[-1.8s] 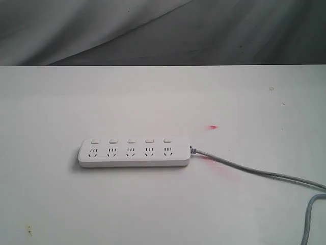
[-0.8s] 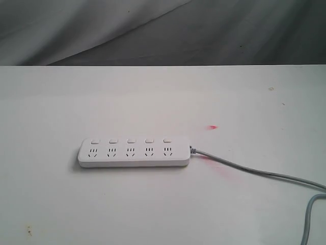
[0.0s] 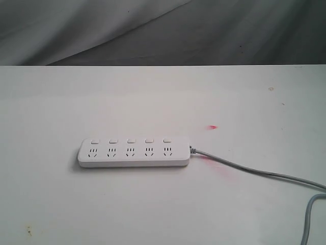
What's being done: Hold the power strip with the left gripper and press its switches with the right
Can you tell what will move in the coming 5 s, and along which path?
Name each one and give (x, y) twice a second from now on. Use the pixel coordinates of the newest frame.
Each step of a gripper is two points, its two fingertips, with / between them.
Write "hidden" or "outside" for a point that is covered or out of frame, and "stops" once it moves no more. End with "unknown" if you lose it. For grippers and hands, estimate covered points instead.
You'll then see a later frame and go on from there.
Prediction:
robot's left gripper: outside (65, 83)/(65, 83) (52, 101)/(52, 101) (40, 110)/(40, 110) (51, 129)/(51, 129) (50, 120)/(57, 156) (63, 126)/(65, 159) (71, 134)/(74, 165) (74, 139)/(75, 166) stops

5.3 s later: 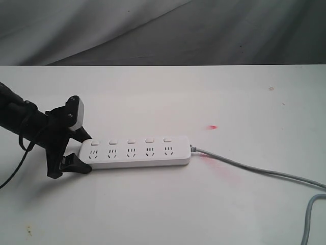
robot's right gripper: outside outside outside outside (251, 135)/(251, 135) (174, 95)/(174, 95) (130, 116)/(130, 116) (102, 112)/(102, 112) (90, 133)/(95, 115) stops

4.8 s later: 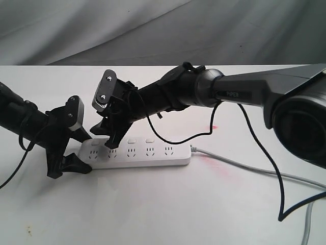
robot's right gripper: (90, 132)/(97, 113) (87, 138)/(94, 120) (89, 140)/(95, 121) (93, 142)/(97, 123) (91, 144)/(96, 125) (88, 148)/(93, 128) (95, 147)/(100, 129) (96, 147)/(101, 128) (95, 145)/(101, 127) (98, 135)/(103, 116) (106, 137)/(110, 118)

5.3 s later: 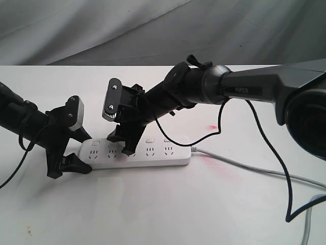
robot's right gripper: (108, 140)/(112, 121) (109, 142)/(113, 123) (111, 145)/(114, 126) (113, 147)/(116, 128) (119, 127)/(122, 108) (128, 136)/(131, 116) (130, 141)/(133, 122) (125, 145)/(129, 127) (127, 145)/(131, 127) (131, 146)/(135, 128) (132, 142)/(136, 124)

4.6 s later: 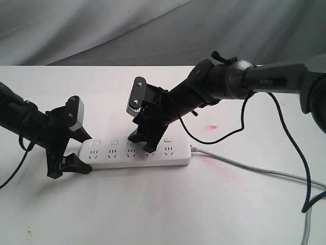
robot's right gripper: (133, 147)/(137, 129) (134, 140)/(138, 122) (147, 138)/(150, 119) (146, 140)/(150, 122) (148, 146)/(151, 128) (162, 126)/(164, 107) (166, 138)/(168, 119) (165, 142)/(167, 123) (162, 143)/(166, 125) (165, 112)/(169, 92) (207, 116)/(207, 115)

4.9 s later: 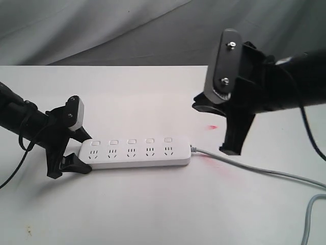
robot's left gripper: (74, 139)/(75, 166) (74, 139)/(75, 166) (74, 139)/(75, 166) (74, 139)/(75, 166) (74, 139)/(75, 166) (74, 139)/(75, 166) (74, 139)/(75, 166) (74, 139)/(75, 166) (74, 139)/(76, 166) (75, 134)/(79, 169) (55, 90)/(70, 126)
robot's right gripper: (196, 107)/(197, 104) (242, 147)/(242, 147) (247, 143)/(247, 143) outside outside outside outside stops

